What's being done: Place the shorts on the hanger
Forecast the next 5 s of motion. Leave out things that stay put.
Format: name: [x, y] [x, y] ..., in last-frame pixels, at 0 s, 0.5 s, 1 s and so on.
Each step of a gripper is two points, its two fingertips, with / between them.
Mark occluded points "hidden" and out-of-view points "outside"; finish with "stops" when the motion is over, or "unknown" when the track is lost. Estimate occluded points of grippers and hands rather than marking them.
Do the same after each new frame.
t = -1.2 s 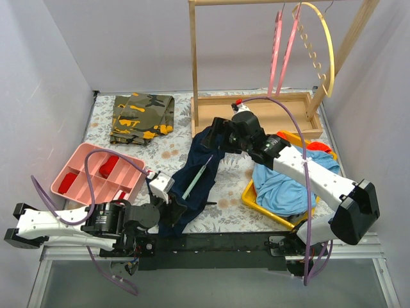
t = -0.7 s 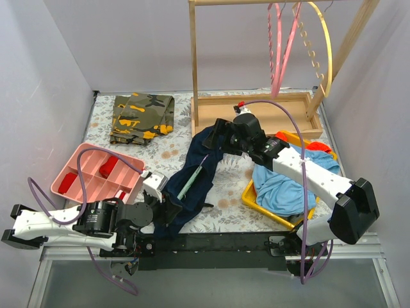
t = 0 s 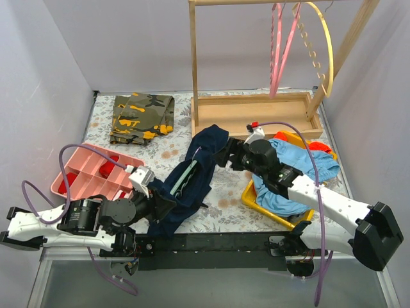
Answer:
navy blue shorts: [188, 182] [187, 179] [185, 177] [194, 159] [204, 135] [207, 121] [207, 109] [207, 97] [208, 91] stops
mint green hanger: [185, 176] [185, 168] [193, 151] [202, 122] [208, 86] [212, 68] [209, 56] [206, 43] [206, 36] stops
robot's left gripper: [172, 200]/[176, 202] [173, 193]/[176, 195] [179, 180]/[183, 182] [196, 157]/[201, 160] [198, 109]/[203, 110] [202, 88]/[206, 88] [200, 59]/[204, 59] [203, 54]/[207, 53] [195, 60]/[207, 58] [169, 79]/[190, 79] [186, 161]/[206, 162]
robot's right gripper: [213, 155]/[228, 157] [201, 167]/[215, 161] [218, 131]/[218, 131] [214, 119]/[235, 116] [245, 119]/[267, 118] [254, 123]/[275, 122] [251, 128]/[273, 126] [247, 131]/[269, 129] [243, 133]/[264, 131] [234, 143]/[258, 140] [231, 163]/[254, 160]

